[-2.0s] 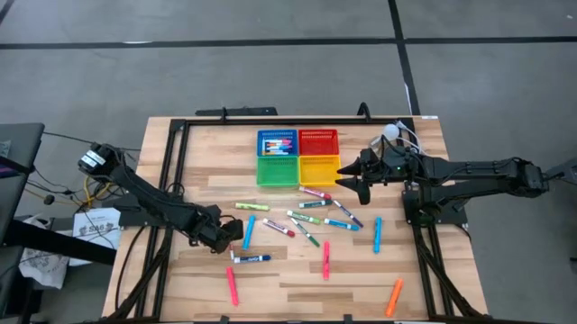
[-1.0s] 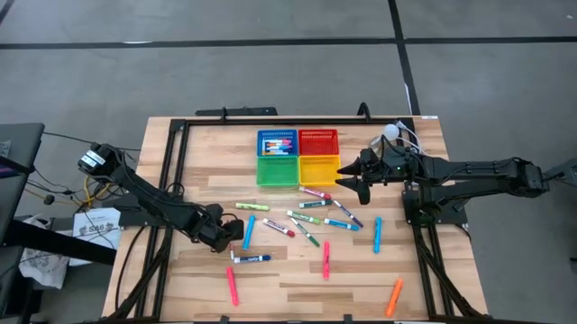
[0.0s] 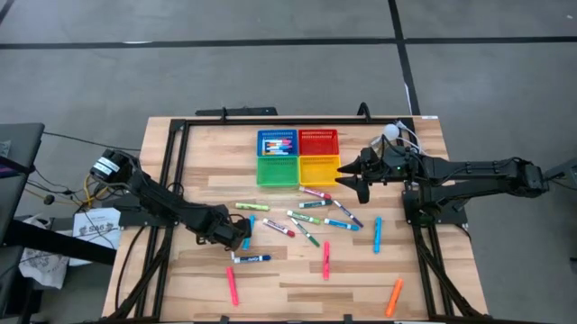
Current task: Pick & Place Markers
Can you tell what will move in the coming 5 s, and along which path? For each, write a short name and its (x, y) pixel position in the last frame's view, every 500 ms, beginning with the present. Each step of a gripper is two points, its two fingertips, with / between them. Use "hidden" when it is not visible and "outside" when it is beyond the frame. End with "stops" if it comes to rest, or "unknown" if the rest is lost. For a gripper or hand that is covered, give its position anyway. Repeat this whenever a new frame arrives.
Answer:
thin red-capped marker: (231, 244) (231, 243) (230, 241) (229, 239) (228, 238) (237, 223) (247, 208) (256, 195) (267, 183) (282, 169) (280, 171)
robot's left gripper: (227, 235)/(236, 234) (227, 231)/(236, 230) (226, 234)/(229, 233) (226, 232)/(229, 232) (227, 230)/(230, 230) (235, 219)/(237, 219) (250, 203)/(251, 205) (255, 196)/(256, 198) (272, 181)/(273, 183) (289, 160)/(290, 162) (284, 160)/(285, 163)

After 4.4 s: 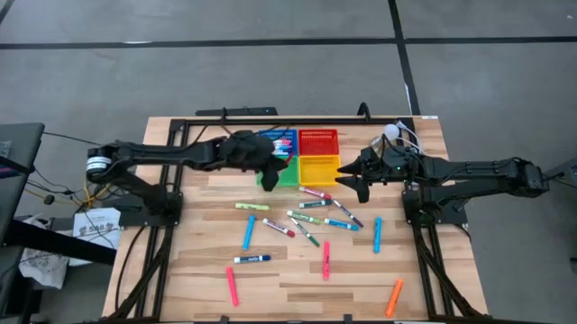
robot's left gripper: (286, 164)/(287, 166) (285, 158)/(287, 161) (283, 166)/(284, 168) (281, 170)/(282, 172) (280, 170)/(282, 174) (283, 159)/(285, 166) (277, 174)/(278, 182) (256, 196)/(257, 203) (238, 201)/(239, 207) (231, 203)/(231, 209) (231, 204)/(231, 210)
robot's right gripper: (335, 179)/(337, 171) (335, 179)/(337, 171) (335, 179)/(337, 171) (335, 179)/(337, 171) (335, 179)/(337, 171) (335, 179)/(337, 171) (335, 180)/(337, 172) (335, 182)/(337, 174) (335, 192)/(336, 183) (336, 191)/(337, 181) (343, 208)/(347, 199)

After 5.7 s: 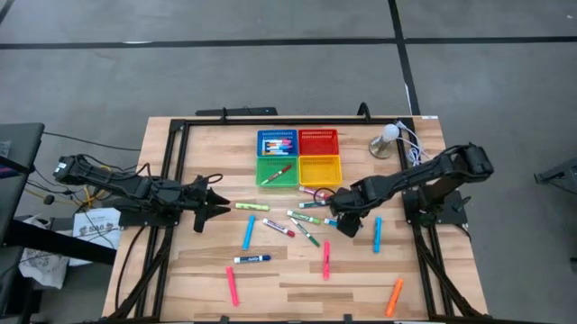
thin blue-capped marker: (348, 213) (348, 213) (348, 213) (344, 208) (331, 195) (301, 172) (288, 173) (274, 173) (269, 174) stops
robot's left gripper: (231, 203)/(231, 210) (231, 203)/(231, 209) (231, 203)/(231, 209) (231, 203)/(231, 209) (232, 201)/(232, 207) (239, 188)/(238, 193) (256, 172)/(255, 179) (264, 166)/(263, 173) (273, 163)/(273, 171) (273, 161)/(273, 166) (273, 163)/(272, 164)
robot's right gripper: (350, 220)/(355, 211) (350, 218)/(355, 209) (349, 214)/(351, 211) (351, 208)/(352, 207) (331, 200)/(332, 199) (299, 173)/(299, 172) (277, 175)/(278, 175) (267, 177)/(268, 177) stops

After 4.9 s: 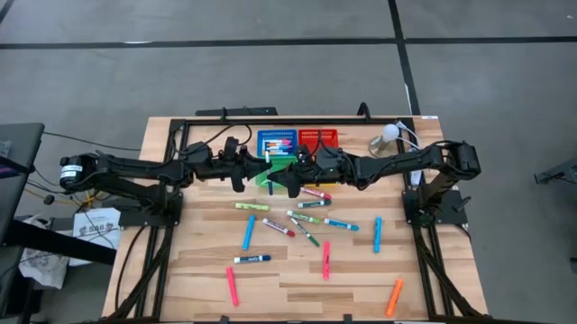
robot's left gripper: (273, 163)/(272, 164) (272, 161)/(272, 162) (272, 159)/(272, 160) (272, 164)/(272, 165) (277, 153)/(277, 155) (287, 160)/(288, 162) (284, 162)/(284, 164) (284, 168)/(284, 170) (285, 168)/(285, 171) (285, 157)/(287, 165) (266, 159)/(268, 167)
robot's right gripper: (267, 177)/(268, 176) (268, 180)/(268, 179) (272, 184)/(273, 179) (292, 191)/(295, 185) (301, 201)/(304, 193) (322, 189)/(326, 180) (328, 188)/(331, 180) stops

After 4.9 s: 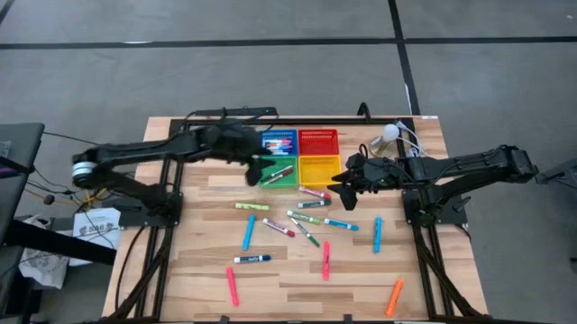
thin green-capped marker: (305, 232) (305, 232) hidden hidden hidden hidden (305, 232) (304, 231) (294, 214) (277, 186) (270, 171)
robot's left gripper: (274, 153)/(276, 162) (243, 182)/(244, 190) (236, 182)/(237, 190) (236, 182)/(237, 190) (236, 182)/(237, 190) (236, 181)/(237, 190) (237, 181)/(237, 189) (237, 181)/(237, 189) (237, 180)/(238, 189) (246, 171)/(245, 178) (263, 173)/(262, 179)
robot's right gripper: (328, 187)/(331, 180) (323, 186)/(326, 179) (319, 220)/(320, 210) (308, 233)/(310, 224) (309, 240)/(313, 231) (309, 242)/(313, 233) (311, 243)/(316, 235) (313, 238)/(314, 236) (307, 234)/(308, 232) (285, 201)/(286, 199) (274, 181)/(275, 180)

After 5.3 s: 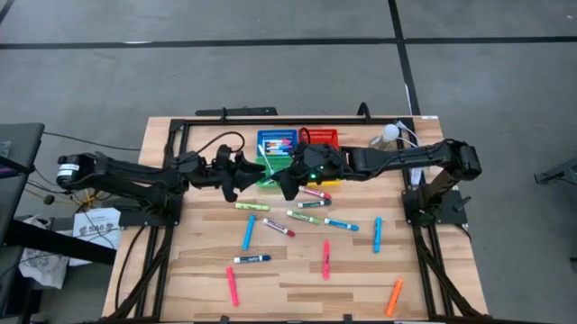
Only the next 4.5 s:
thin green-capped marker: (268, 164) (268, 163) (268, 163) (268, 163) (268, 165) (268, 161) (271, 162) (278, 163) (279, 166) (278, 168)
robot's left gripper: (267, 168)/(266, 174) (266, 157)/(266, 163) (269, 153)/(269, 159) (274, 154)/(274, 158) (274, 156)/(274, 157) (274, 152)/(274, 153) (279, 162)/(279, 164) (287, 161)/(287, 163) (287, 161)/(287, 163) (285, 166)/(285, 168)
robot's right gripper: (273, 178)/(274, 177) (272, 176)/(273, 175) (271, 175)/(272, 174) (271, 176)/(272, 175) (271, 177)/(272, 176) (282, 194)/(288, 184) (306, 200)/(312, 185) (317, 196)/(323, 182) (329, 195)/(334, 181) (332, 194)/(336, 181)

